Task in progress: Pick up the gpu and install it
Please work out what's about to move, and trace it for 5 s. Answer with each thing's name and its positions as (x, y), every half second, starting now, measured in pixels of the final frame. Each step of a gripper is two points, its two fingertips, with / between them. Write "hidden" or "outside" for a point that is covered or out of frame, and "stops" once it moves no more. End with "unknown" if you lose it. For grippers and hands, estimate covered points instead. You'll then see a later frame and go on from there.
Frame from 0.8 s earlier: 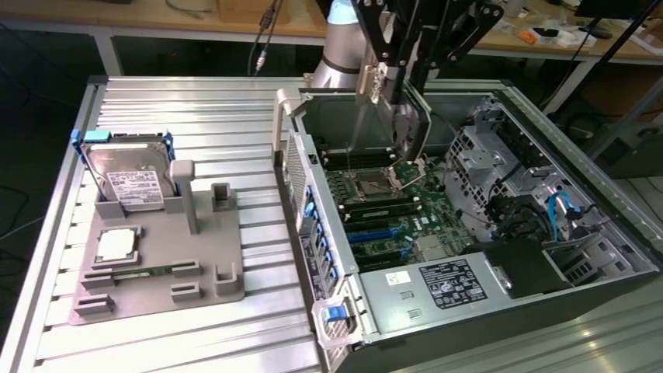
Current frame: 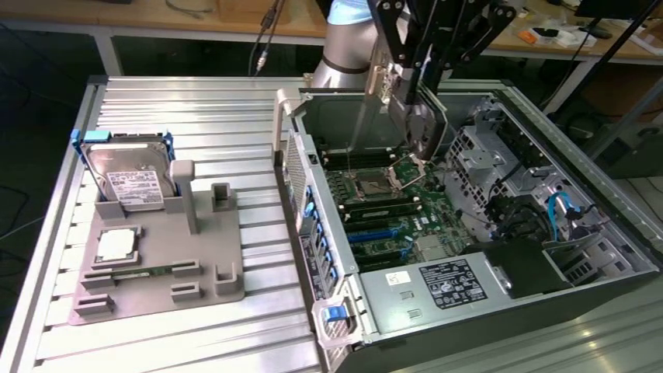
graphics card with black fan: (412, 109) (427, 108) (442, 108) (457, 107) (471, 107) (489, 107) (503, 108) (511, 105) stops
gripper: (424, 99)/(409, 99) (437, 100)/(422, 100) (456, 101)/(442, 101) (473, 102)/(460, 102) (489, 102)/(476, 103) (507, 103)/(495, 103) (521, 102)/(509, 102) (529, 97)/(518, 97) (534, 96)/(522, 96) (533, 96)/(522, 96) (525, 96)/(514, 97)

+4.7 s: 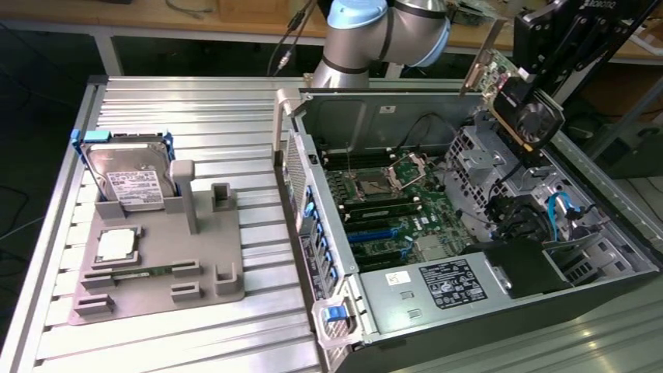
graphics card with black fan: (516, 103) (513, 103) (509, 103) (506, 103) (505, 102) (503, 102) (502, 101) (501, 101) (499, 100) stops
gripper: (530, 96)/(519, 96) (522, 97)/(511, 97) (521, 97)/(510, 97) (521, 97)/(510, 97) (521, 97)/(510, 97) (521, 96)/(510, 97) (520, 96)/(510, 97) stops

